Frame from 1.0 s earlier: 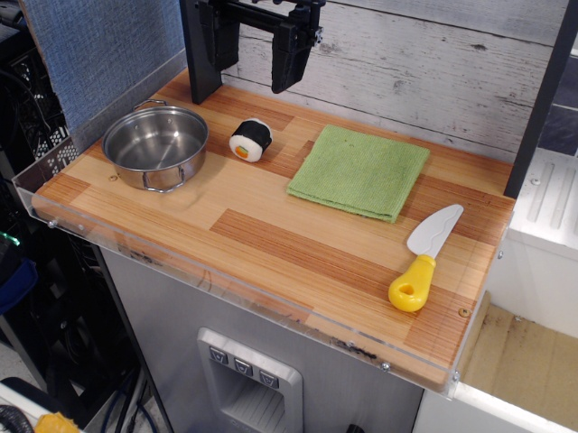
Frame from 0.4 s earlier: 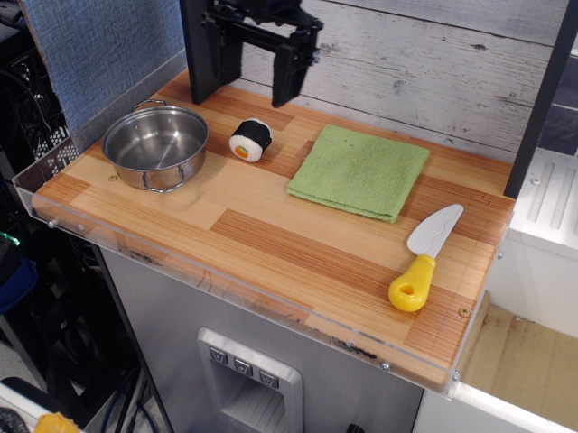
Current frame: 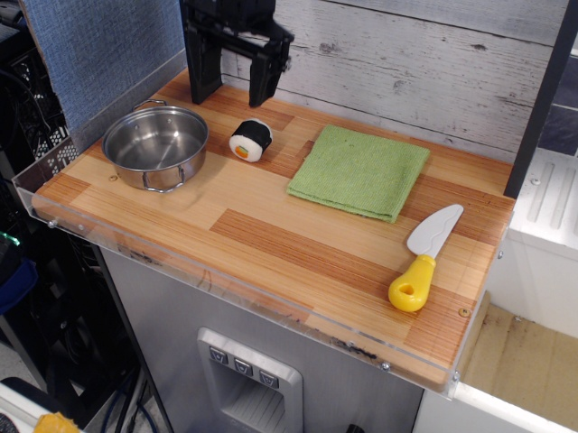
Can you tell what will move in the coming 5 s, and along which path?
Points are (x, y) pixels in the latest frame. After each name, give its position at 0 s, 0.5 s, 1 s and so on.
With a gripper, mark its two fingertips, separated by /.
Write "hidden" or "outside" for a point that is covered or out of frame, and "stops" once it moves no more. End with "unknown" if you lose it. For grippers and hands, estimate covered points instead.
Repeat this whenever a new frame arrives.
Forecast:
toy sushi roll: (250, 140) (250, 140) (250, 140) (252, 141) (258, 146) (267, 89) (345, 100) (335, 140) (332, 168) (341, 167) (342, 167)
black robot gripper: (205, 87)/(256, 106) (212, 102)/(263, 120) (220, 121)/(269, 138) (234, 137)/(280, 152) (250, 143)/(281, 154) (260, 85)/(290, 98) (338, 97)/(369, 110) (328, 135)/(359, 148) (325, 162)/(356, 175) (327, 160)/(367, 175) (303, 123)/(357, 138)

